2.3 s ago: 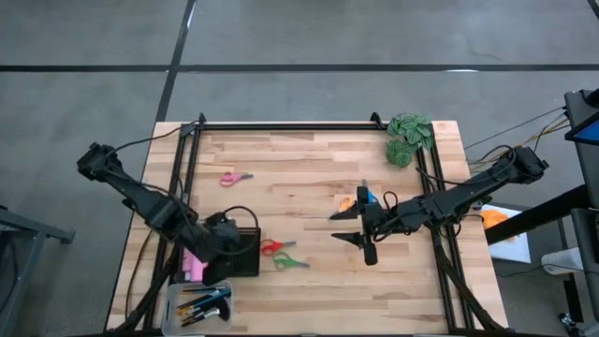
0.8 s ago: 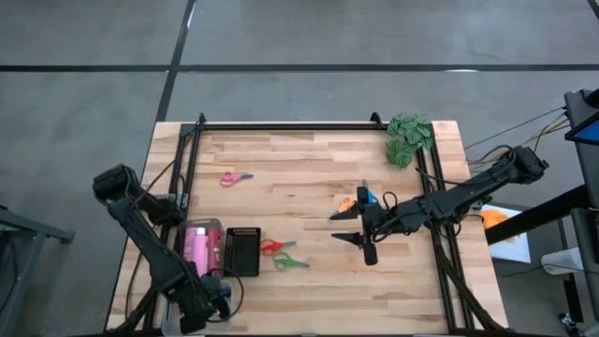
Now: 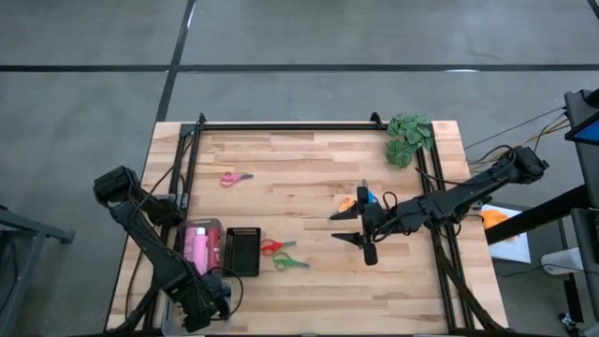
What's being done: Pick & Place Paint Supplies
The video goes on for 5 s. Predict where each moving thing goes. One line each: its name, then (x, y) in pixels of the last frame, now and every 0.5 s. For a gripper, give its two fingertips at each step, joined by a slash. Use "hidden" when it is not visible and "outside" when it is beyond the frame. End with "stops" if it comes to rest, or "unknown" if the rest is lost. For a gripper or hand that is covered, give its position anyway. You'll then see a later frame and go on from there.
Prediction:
robot's left gripper: (194, 304)/(195, 307) (194, 302)/(196, 308) (194, 300)/(197, 310) (195, 307)/(197, 317) (217, 273)/(219, 282) (238, 224)/(242, 233) (235, 199)/(240, 206) (225, 196)/(230, 203) (225, 195)/(230, 202) (226, 181)/(231, 187) (225, 182)/(230, 188)

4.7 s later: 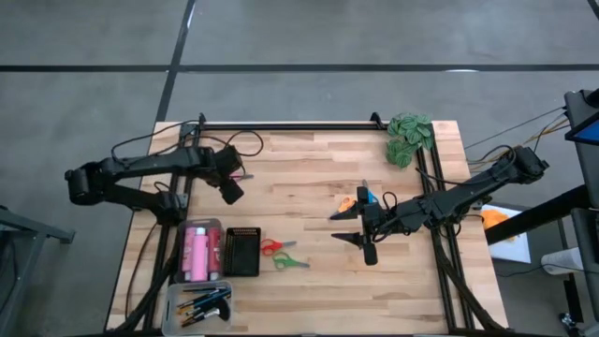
pink scissors: (234, 179) (234, 179) (234, 179) (235, 178) (237, 177) (238, 176) (238, 174) (238, 174) (238, 201) (237, 236) (239, 256)
robot's left gripper: (227, 179)/(232, 186) (225, 181)/(229, 188) (230, 182)/(235, 189) (239, 187)/(244, 192) (242, 189)/(245, 193) (243, 191)/(243, 191) (244, 190)/(244, 190) (249, 188)/(249, 188) (251, 214)/(251, 214) (245, 245)/(245, 245) (245, 262)/(245, 262)

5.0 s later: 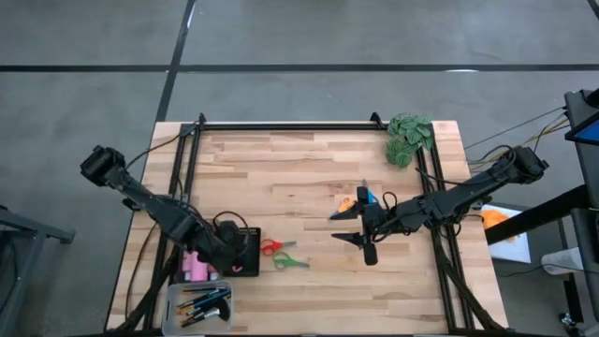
robot's left gripper: (245, 262)/(245, 262) (245, 265)/(245, 265) (245, 261)/(245, 261) (243, 262)/(243, 262) (242, 262)/(246, 263) (244, 268)/(248, 269) (259, 254)/(262, 257) (266, 255)/(268, 260) (273, 251)/(275, 256) stops

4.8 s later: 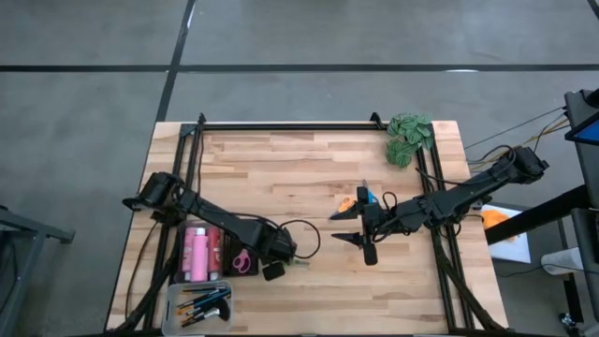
green scissors: (288, 260) (288, 258) (290, 259) (296, 246) (298, 239) stops
robot's left gripper: (270, 249)/(272, 254) (272, 250)/(272, 252) (273, 250)/(273, 250) (280, 239)/(280, 239) (283, 223)/(283, 223) (284, 221)/(284, 222) (282, 222)/(286, 224) (282, 222)/(284, 224) stops

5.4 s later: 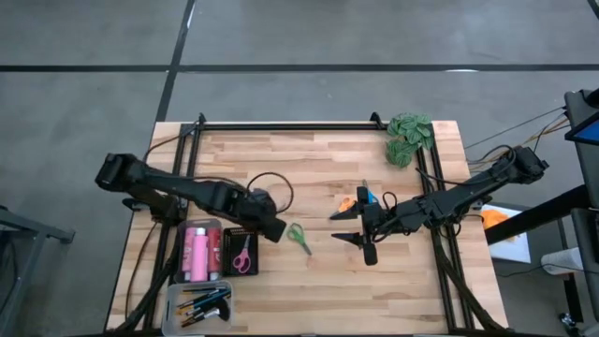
red scissors: hidden (249, 233) (241, 240) hidden hidden hidden (249, 254) stops
robot's left gripper: (270, 227)/(270, 227) (251, 245)/(251, 245) (245, 248)/(245, 248) (247, 256)/(247, 256) (244, 256)/(244, 256) (244, 258)/(247, 257) (246, 259)/(250, 258) (260, 240)/(264, 240) (280, 223)/(284, 225) (288, 227)/(292, 230) (287, 227)/(291, 230)

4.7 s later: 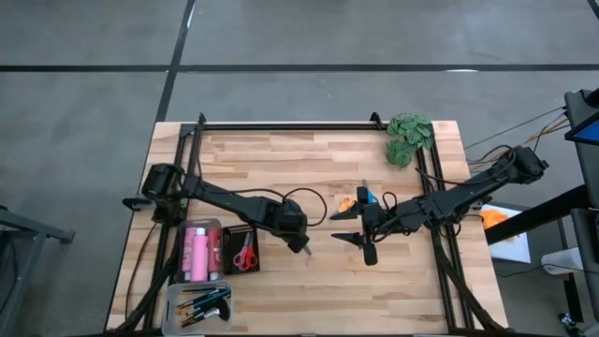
green scissors: (299, 238) (299, 238) (299, 238) (299, 240) (294, 247) (291, 250) stops
robot's left gripper: (290, 228)/(293, 231) (287, 226)/(291, 229) (286, 227)/(290, 230) (286, 230)/(289, 233) (283, 236)/(286, 240) (279, 235)/(281, 239) (280, 237)/(283, 240) stops

